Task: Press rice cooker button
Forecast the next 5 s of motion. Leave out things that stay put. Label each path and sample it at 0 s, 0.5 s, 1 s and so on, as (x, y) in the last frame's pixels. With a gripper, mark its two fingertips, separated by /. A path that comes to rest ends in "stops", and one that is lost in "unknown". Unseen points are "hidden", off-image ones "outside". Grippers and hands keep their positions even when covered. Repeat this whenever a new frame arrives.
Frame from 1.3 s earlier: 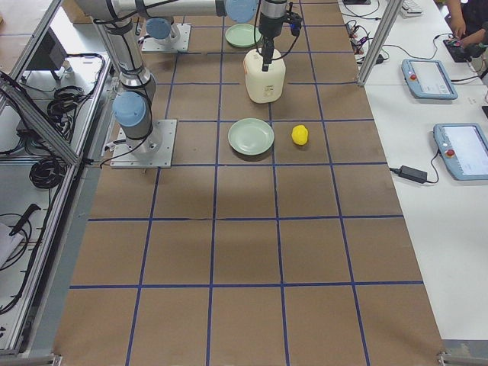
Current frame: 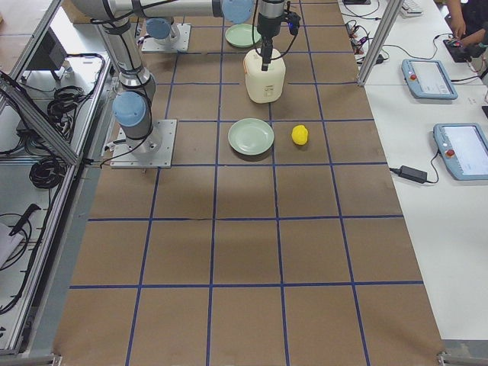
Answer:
cream rice cooker lid: (265, 61) (265, 61) (265, 61) (265, 61) (265, 61) (265, 61) (265, 61) (265, 61) (265, 61) (264, 57) (262, 46)
black robot gripper: (265, 71)/(265, 69) (265, 71)/(265, 69) (265, 66)/(266, 64) (266, 61)/(266, 60) (267, 62)/(268, 61) (268, 63)/(269, 62) (268, 65)/(270, 64) (268, 67)/(270, 66) (268, 68)/(270, 67) (269, 66)/(271, 66) (272, 60)/(273, 59)

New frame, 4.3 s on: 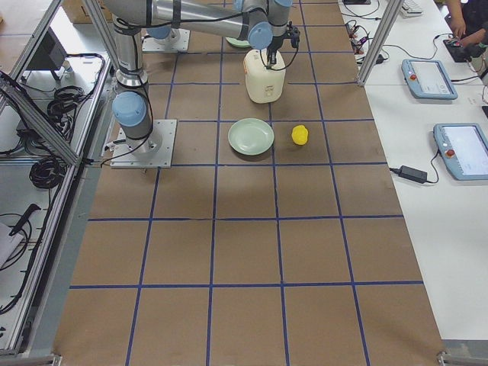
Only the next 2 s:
cream rice cooker lid: (265, 61) (263, 50) (261, 39) (260, 33) (260, 33)
black robot gripper: (268, 69)/(270, 68) (271, 62)/(272, 61) (273, 55)/(274, 54) (276, 53)/(277, 51) (278, 53)/(279, 52)

